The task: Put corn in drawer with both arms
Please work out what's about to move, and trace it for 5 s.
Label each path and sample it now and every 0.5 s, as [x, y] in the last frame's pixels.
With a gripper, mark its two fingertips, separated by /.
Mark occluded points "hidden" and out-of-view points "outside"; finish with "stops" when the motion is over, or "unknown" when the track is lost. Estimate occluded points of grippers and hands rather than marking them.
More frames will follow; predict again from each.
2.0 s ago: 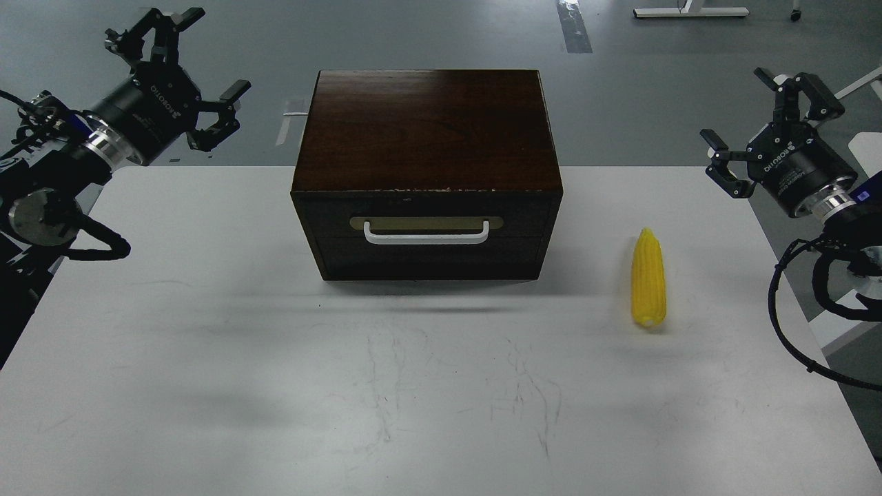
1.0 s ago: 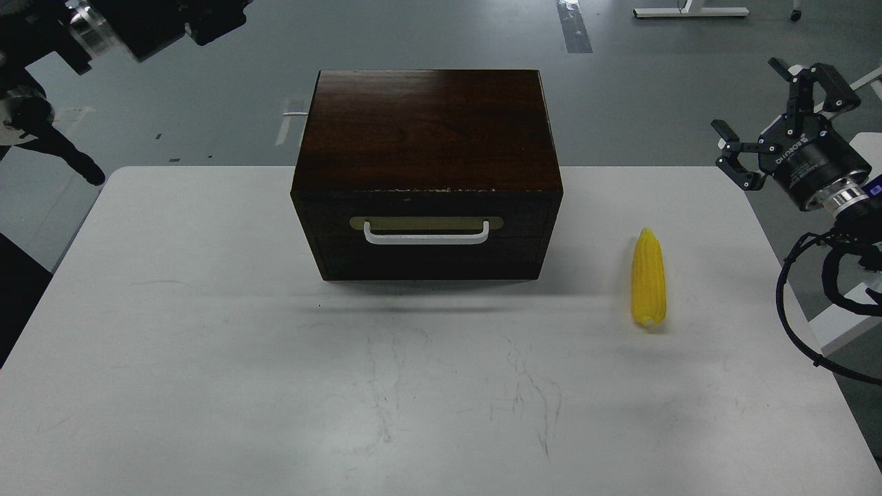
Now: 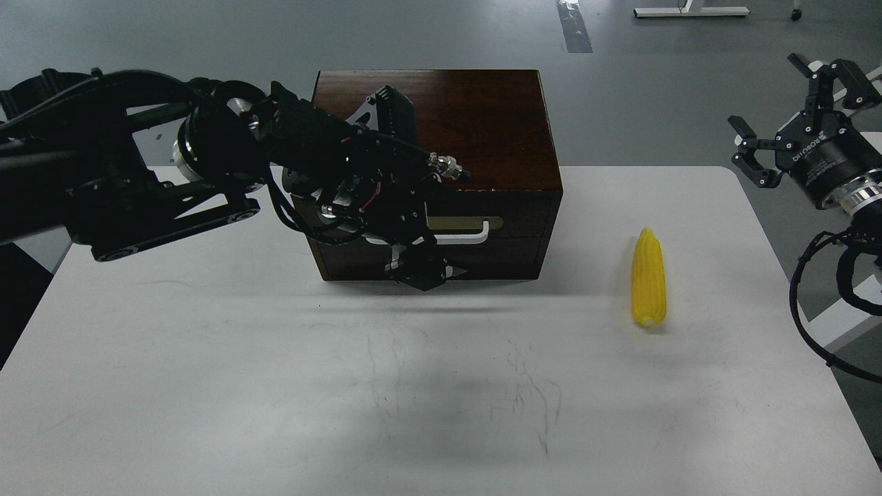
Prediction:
dark wooden drawer with white handle: [427, 225] [427, 225] [427, 225] [427, 225] [427, 226] [427, 228] [427, 237] stops
robot's left gripper: [459, 267]/[449, 201] [425, 283]/[420, 220] [426, 289]/[421, 226] [422, 290]/[417, 229] [429, 297]/[425, 236] [429, 309]/[428, 247] [440, 345]/[446, 279] [443, 373]/[456, 303] [491, 337]/[483, 264] outside/[395, 20] outside/[239, 20]
robot's right gripper: [795, 58]/[737, 115] [801, 57]/[742, 115] [810, 56]/[751, 113] [817, 56]/[757, 114] [821, 59]/[761, 116] [826, 57]/[765, 115] [826, 60]/[766, 117] [827, 61]/[766, 118] [830, 61]/[769, 118] [838, 65]/[778, 124] [768, 109]/[767, 160]

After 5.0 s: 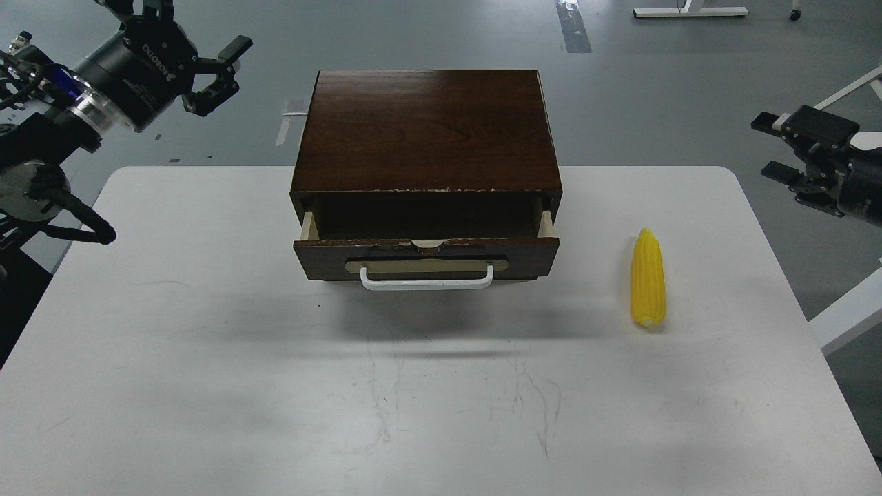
yellow corn cob: [649, 278] [649, 278] [649, 278] [649, 278] [650, 268] [632, 195] [561, 92] [457, 146] [431, 186] [434, 197] [431, 210]
robot's left gripper: outside/[238, 24] outside/[238, 48] outside/[240, 54] outside/[239, 54] outside/[234, 53] outside/[233, 53] outside/[230, 50] outside/[232, 48] outside/[216, 43] stops
robot's right gripper: [763, 115]/[766, 163] [654, 225]/[694, 237] [650, 255]/[692, 266] [638, 271]/[674, 280] [645, 277]/[654, 279] [638, 198]/[644, 199] [540, 91]/[547, 85] [463, 160]/[464, 148] [448, 222]/[447, 208] [447, 226]/[445, 203] [452, 235]/[449, 186]

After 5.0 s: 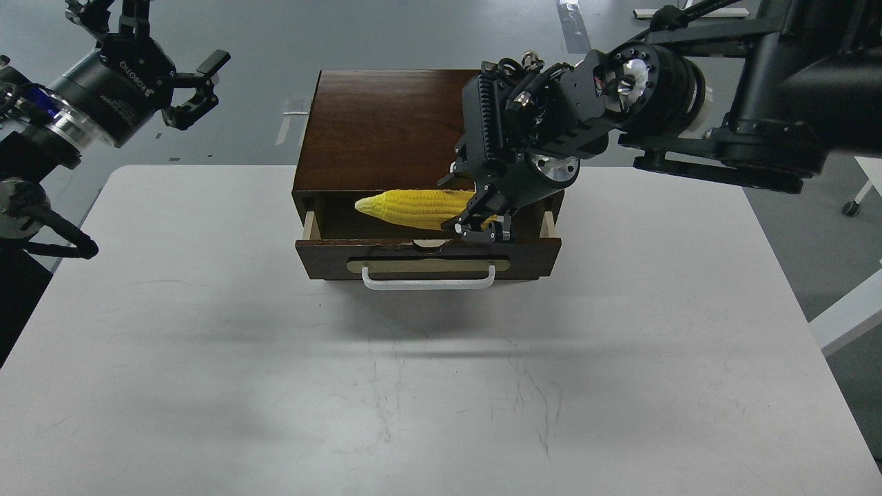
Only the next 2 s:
robot's left gripper: outside/[215, 42] outside/[212, 41] outside/[218, 48] [190, 1]/[239, 68] [218, 23]/[263, 86]
robot's right gripper: [453, 236]/[449, 185] [446, 228]/[447, 160] [470, 4]/[514, 7] outside/[613, 13] [680, 2]/[639, 65]

